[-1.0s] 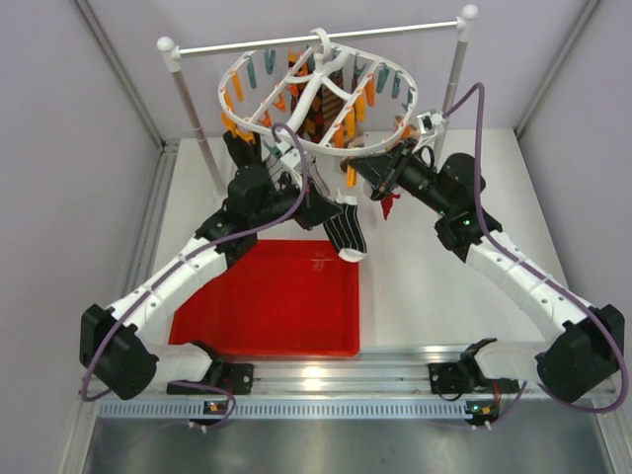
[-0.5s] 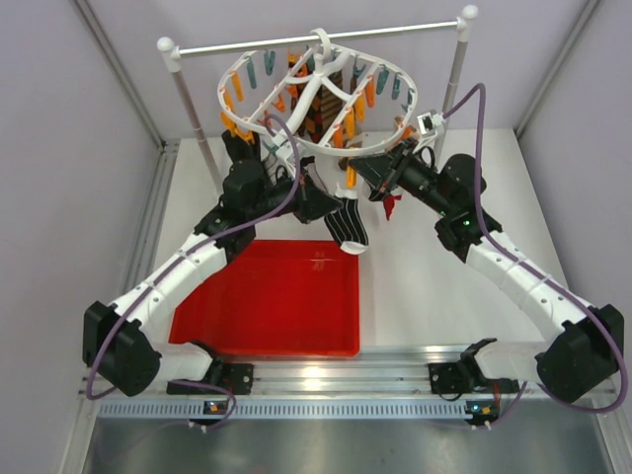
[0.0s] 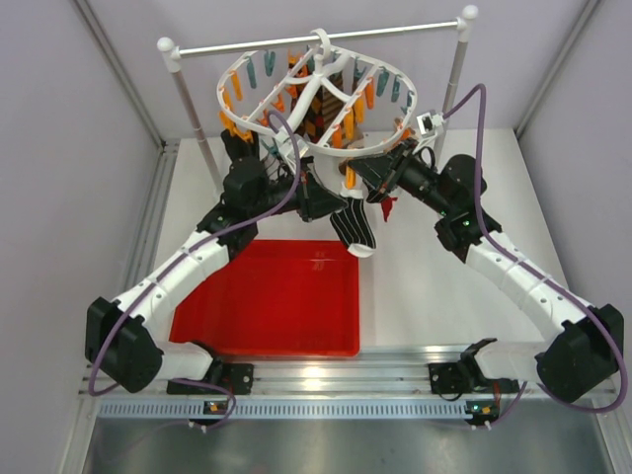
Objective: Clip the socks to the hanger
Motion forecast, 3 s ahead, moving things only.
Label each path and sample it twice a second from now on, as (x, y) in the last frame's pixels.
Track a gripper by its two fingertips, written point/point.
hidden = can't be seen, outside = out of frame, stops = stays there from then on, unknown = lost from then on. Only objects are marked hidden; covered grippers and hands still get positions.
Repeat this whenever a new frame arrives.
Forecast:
black sock with white stripes: (353, 223) (351, 218) (352, 214) (351, 206) (348, 194) (344, 196) (341, 202)
orange clip: (351, 174) (351, 174) (351, 175) (347, 171) (342, 165) (336, 164) (331, 166)
robot's left gripper: (347, 202)/(347, 202) (346, 197)/(346, 197) (344, 192)/(344, 192) (345, 189)/(345, 189) (333, 190)/(346, 200) (287, 223)/(311, 243) (234, 245)/(265, 261)
robot's right gripper: (350, 161)/(351, 160) (350, 161)/(351, 160) (350, 161)/(352, 160) (346, 164)/(353, 161) (344, 176)/(356, 170) (367, 217)/(388, 203) (404, 255)/(434, 236)

